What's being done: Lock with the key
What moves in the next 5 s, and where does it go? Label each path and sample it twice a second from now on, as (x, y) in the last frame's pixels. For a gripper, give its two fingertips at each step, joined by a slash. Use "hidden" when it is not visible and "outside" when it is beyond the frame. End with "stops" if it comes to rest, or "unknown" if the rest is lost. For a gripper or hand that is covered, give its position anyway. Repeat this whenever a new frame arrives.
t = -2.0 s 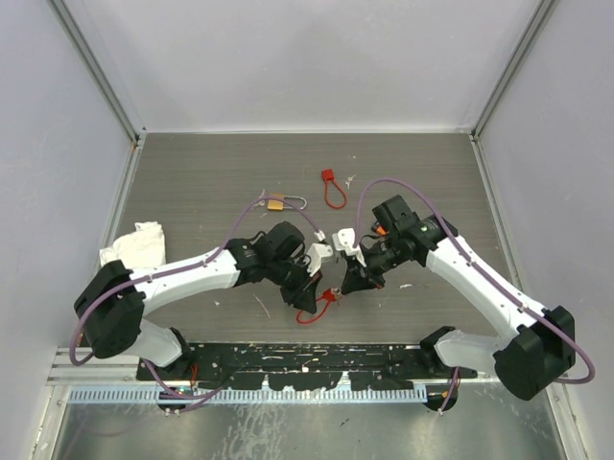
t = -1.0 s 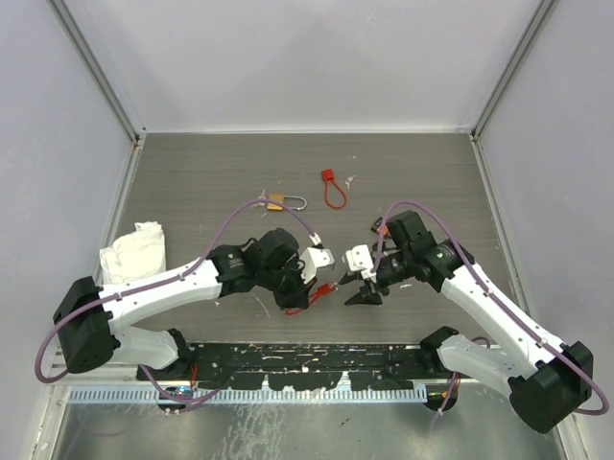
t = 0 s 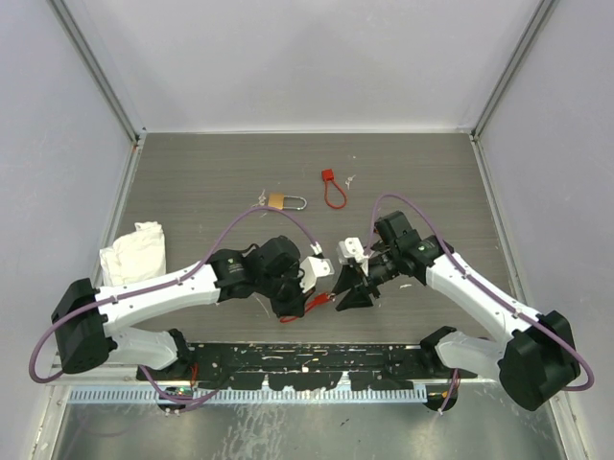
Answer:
robot's right gripper: (336, 308)/(331, 294) (334, 308)/(330, 295) (331, 303)/(329, 295) (329, 300)/(327, 292) (329, 298)/(329, 297) stops

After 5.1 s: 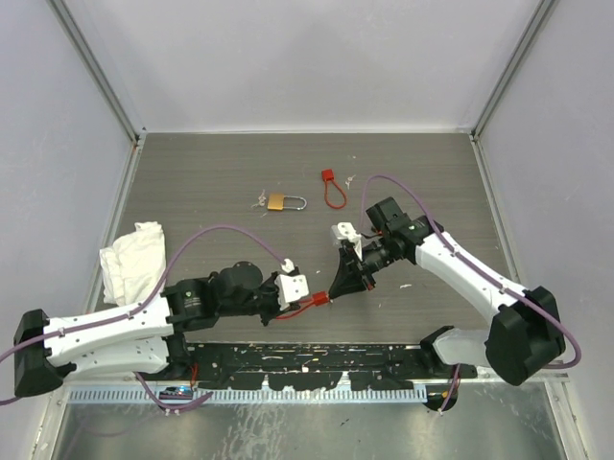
red cable padlock: (301, 305) (300, 287) (301, 287) (301, 285) (306, 294) (312, 297) (314, 294) (317, 291) (313, 298) (320, 297) (318, 294)
small silver key: (331, 297) (331, 279) (331, 278) (332, 277) (337, 283) (343, 283) (345, 283) (347, 280) (342, 283) (347, 282) (346, 274)
robot's left gripper: (299, 303)/(299, 304) (300, 288)/(301, 288) (296, 283)/(297, 284) (299, 286)/(299, 286) (308, 291)/(308, 292) (315, 298)/(315, 299) (310, 290)/(310, 291) (320, 289)/(320, 289) (305, 291)/(306, 293) (320, 302)/(320, 303) (317, 293)/(318, 294)
robot's right gripper: (330, 294)/(330, 294) (332, 277)/(332, 277) (330, 277)/(330, 277) (331, 276)/(331, 275) (338, 283)/(338, 282) (342, 280)/(342, 279) (343, 281)/(343, 281) (350, 271)/(350, 271) (339, 278)/(339, 277) (343, 279)/(343, 279) (344, 268)/(344, 268)

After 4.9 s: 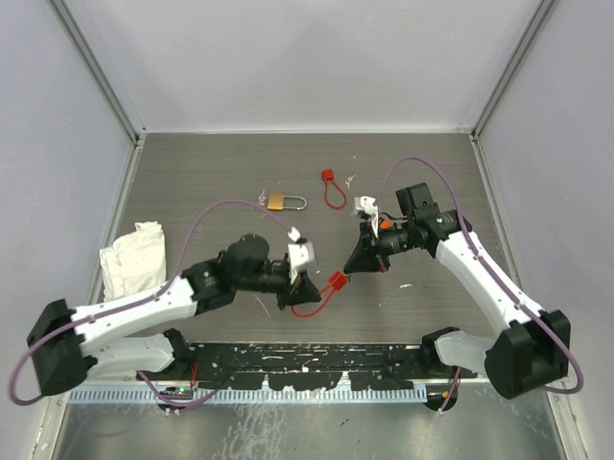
red cable padlock: (319, 294) (303, 290) (305, 299) (307, 296) (308, 295) (308, 295) (307, 293) (304, 292) (300, 290) (294, 293) (301, 298)
small silver key: (347, 274) (331, 275) (337, 292) (339, 290) (341, 289) (341, 289) hidden hidden hidden (324, 289) (334, 296)
robot's left gripper: (320, 296)/(320, 297) (301, 286)/(301, 287) (304, 296)/(304, 298) (306, 293)/(306, 294) (306, 294)/(307, 295) (306, 294)/(306, 295) (304, 290)/(304, 291) (301, 291)/(301, 292) (296, 282)/(296, 284) (288, 286)/(289, 287) (298, 295)/(298, 297)
robot's right gripper: (345, 268)/(345, 268) (353, 271)/(353, 271) (355, 303)/(346, 267) (345, 315)/(336, 285) (333, 305)/(329, 289) (331, 297)/(330, 292) (333, 294)/(332, 289) (331, 302)/(330, 297) (330, 302)/(329, 299) (342, 294)/(340, 286) (335, 311)/(327, 280)

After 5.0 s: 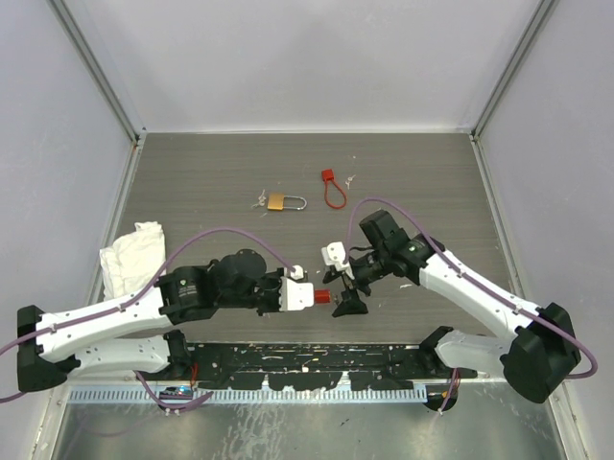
robot's left gripper: (299, 295)/(299, 297) (297, 295)/(297, 297) (296, 294)/(296, 295) (293, 290)/(293, 292) (292, 292)/(293, 293) (295, 294)/(296, 296) (294, 294)/(294, 296) (297, 294)/(297, 296) (293, 291)/(293, 292) stops
robot's right gripper: (333, 313)/(324, 282) (328, 306)/(323, 281) (326, 296)/(325, 290) (325, 296)/(325, 295) (325, 298)/(325, 297) (328, 299)/(328, 298) (326, 296)/(326, 294) (332, 300)/(332, 299) (324, 288)/(324, 287) (327, 298)/(326, 297) (323, 291)/(322, 289)

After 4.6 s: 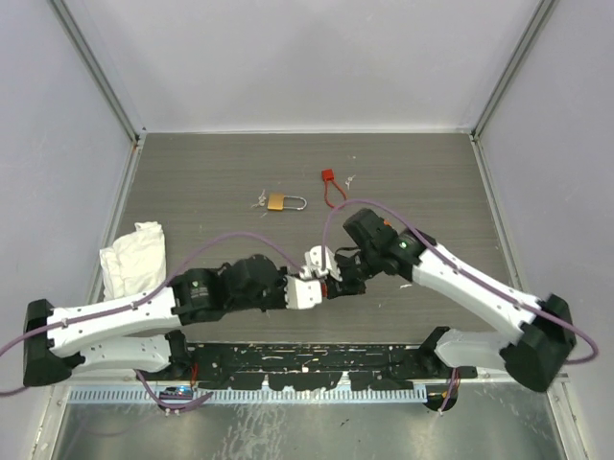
red cable padlock: (300, 292) (303, 290) (305, 288) (307, 286) (306, 283) (305, 280) (305, 278) (304, 277) (306, 273) (304, 259) (305, 263)
robot's left gripper: (293, 284)/(294, 286) (293, 292)/(294, 293) (300, 287)/(300, 289) (305, 284)/(305, 285) (305, 273)/(305, 275) (292, 271)/(292, 273) (296, 273)/(296, 274) (293, 257)/(294, 258) (309, 280)/(309, 281) (303, 246)/(303, 247) (306, 256)/(307, 257)
robot's right gripper: (328, 296)/(328, 294) (325, 292)/(325, 291) (333, 295)/(333, 295) (337, 278)/(336, 276) (341, 273)/(341, 272) (329, 286)/(329, 285) (327, 292)/(326, 291) (326, 266)/(325, 265) (335, 274)/(334, 272) (335, 247)/(334, 246) (335, 257)/(335, 255)

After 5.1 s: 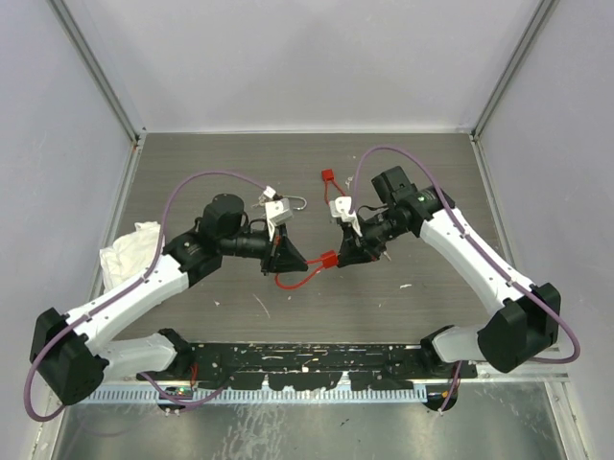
red cable padlock: (306, 268) (302, 274) (299, 280) (297, 285) (297, 287) (297, 287) (295, 282) (292, 276) (290, 275) (288, 277) (286, 279)
robot's left gripper: (308, 266)/(308, 267) (312, 269)/(313, 274) (305, 259)/(311, 278) (293, 253)/(305, 280) (284, 244)/(300, 278) (300, 274)/(308, 299) (313, 290)/(314, 291) (306, 279)/(307, 281) (306, 284)/(306, 285) stops
robot's right gripper: (336, 265)/(335, 263) (330, 270)/(330, 269) (330, 276)/(329, 274) (326, 278)/(326, 276) (325, 279)/(324, 278) (325, 280)/(324, 278) (325, 279)/(324, 277) (329, 289)/(322, 266) (322, 280)/(319, 268) (320, 276)/(319, 273) (321, 276)/(320, 274)

